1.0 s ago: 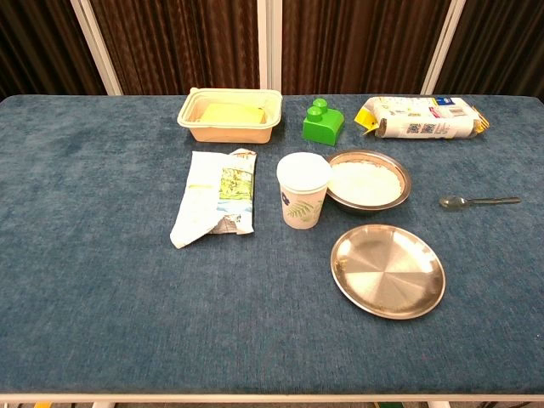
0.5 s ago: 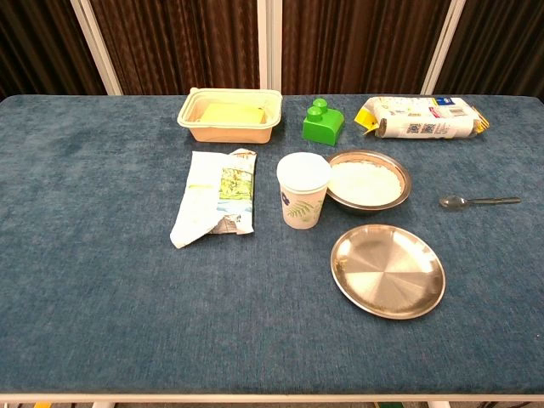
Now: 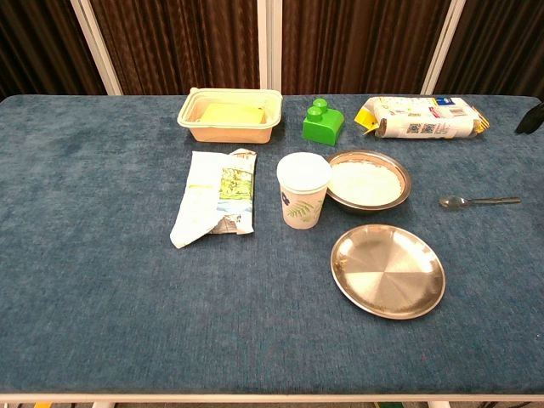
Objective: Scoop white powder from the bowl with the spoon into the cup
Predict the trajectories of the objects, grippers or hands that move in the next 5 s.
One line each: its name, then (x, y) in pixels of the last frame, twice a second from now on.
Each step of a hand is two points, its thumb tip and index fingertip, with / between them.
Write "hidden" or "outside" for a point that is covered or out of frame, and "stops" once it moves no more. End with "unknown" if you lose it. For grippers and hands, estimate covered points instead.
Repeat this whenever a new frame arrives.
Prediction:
clear plastic spoon: (474, 201) (474, 201) (474, 201) (474, 201) (475, 194) (471, 162) (418, 152) (380, 162) (376, 163) (391, 152) (383, 139)
five-fingered robot hand: (542, 157)/(517, 132) (510, 191)/(489, 170) (493, 207)/(481, 191) (488, 207)/(482, 196) (489, 199)/(484, 191) (488, 165)/(480, 158) (436, 147)/(427, 143) (397, 154)/(389, 151) (393, 157)/(385, 153) (411, 148)/(403, 144) (399, 137)/(390, 132)

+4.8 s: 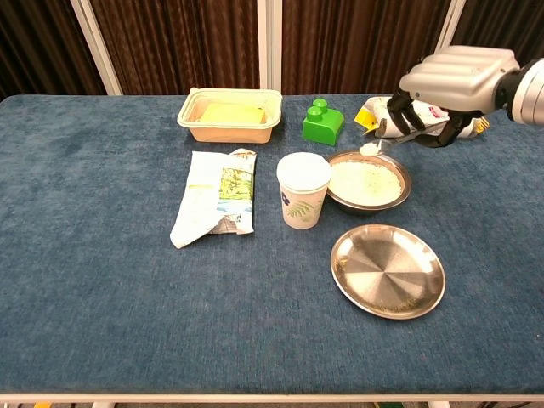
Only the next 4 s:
clear plastic spoon: (400, 139) (358, 138) (323, 140) (303, 142) (310, 140) (329, 136) (363, 160) (383, 233) (388, 271)
five-fingered robot hand: (416, 139)/(407, 133) (374, 135)/(365, 130) (340, 123)/(324, 120) (320, 126)/(301, 124) (326, 123)/(308, 121) (348, 120)/(333, 117) (386, 156)/(376, 149) (403, 235)/(393, 225) (411, 256)/(390, 224)

